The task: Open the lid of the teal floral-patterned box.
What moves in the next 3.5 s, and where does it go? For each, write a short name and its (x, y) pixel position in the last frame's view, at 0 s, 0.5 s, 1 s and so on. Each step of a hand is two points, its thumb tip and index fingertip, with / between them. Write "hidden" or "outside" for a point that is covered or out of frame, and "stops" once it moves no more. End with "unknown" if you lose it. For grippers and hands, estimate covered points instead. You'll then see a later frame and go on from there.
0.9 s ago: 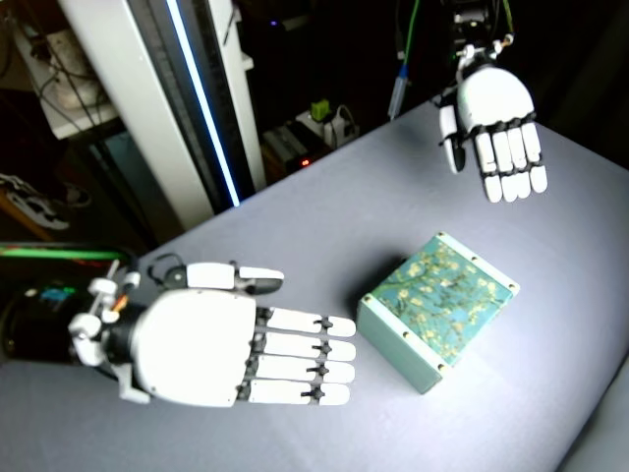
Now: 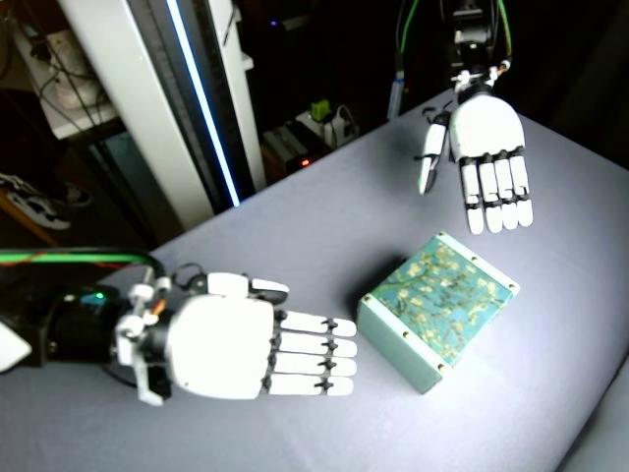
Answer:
teal floral-patterned box: (435, 310) (435, 310) (436, 310) (442, 308) (451, 309) (462, 316) (470, 321) (470, 321)
left robot hand: (286, 293)/(354, 328) (297, 295)/(364, 330) (305, 291)/(371, 328) (310, 278)/(378, 321) (322, 272)/(398, 320) (351, 280)/(437, 331) (378, 289)/(472, 343) (384, 293)/(479, 349)
right robot hand: (424, 192)/(478, 232) (412, 204)/(465, 247) (411, 210)/(462, 254) (416, 206)/(471, 248) (422, 201)/(497, 241) (443, 209)/(542, 248) (478, 219)/(575, 252) (486, 214)/(585, 246)

